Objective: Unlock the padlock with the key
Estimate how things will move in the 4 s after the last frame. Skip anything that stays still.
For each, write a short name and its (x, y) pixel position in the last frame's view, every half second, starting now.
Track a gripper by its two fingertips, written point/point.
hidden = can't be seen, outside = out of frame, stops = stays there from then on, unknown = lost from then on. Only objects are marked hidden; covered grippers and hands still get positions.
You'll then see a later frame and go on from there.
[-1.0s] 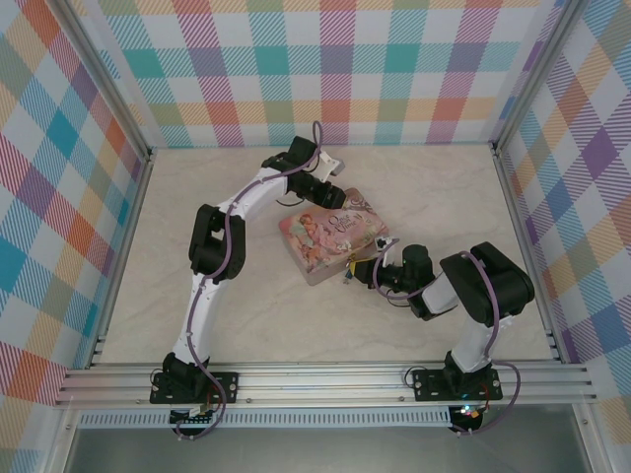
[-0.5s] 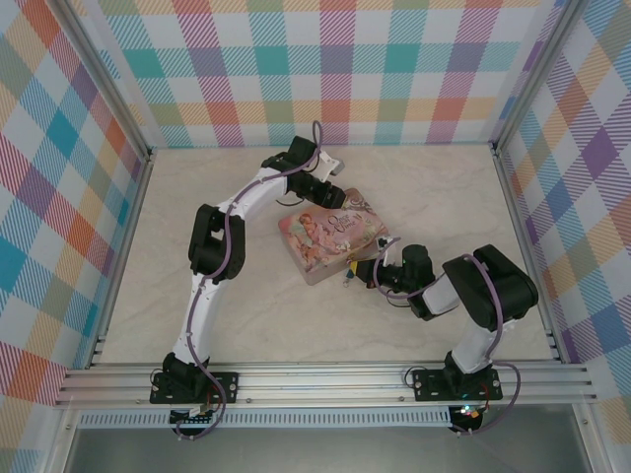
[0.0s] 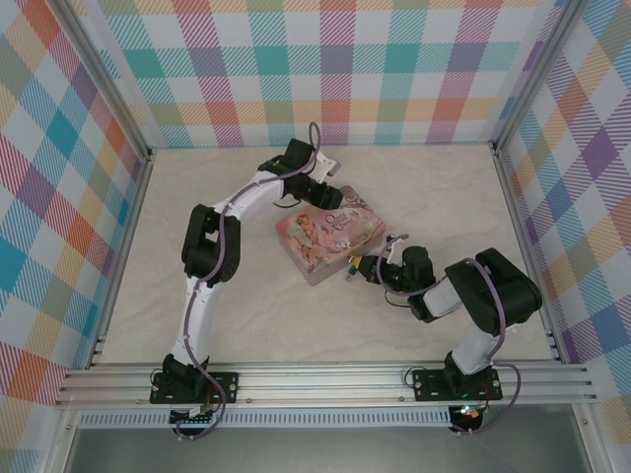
small blue padlock with key: (352, 269) (355, 262) (368, 250) (372, 265) (367, 286) (364, 304) stops
robot's left gripper: (327, 197)/(339, 203) (321, 193)/(337, 200) (301, 193)/(326, 200) (266, 171)/(296, 177) (243, 198)/(275, 200) (233, 209)/(267, 210) (192, 230)/(230, 221) (169, 243)/(205, 229) (185, 244)/(220, 236)
robot's right gripper: (357, 259)/(357, 259) (362, 252)/(362, 253) (374, 240)/(375, 240) (375, 270)/(376, 270) (366, 300)/(367, 300) (361, 288)/(371, 290) (397, 245)/(424, 249) (426, 248)/(461, 253) (414, 238)/(447, 238)

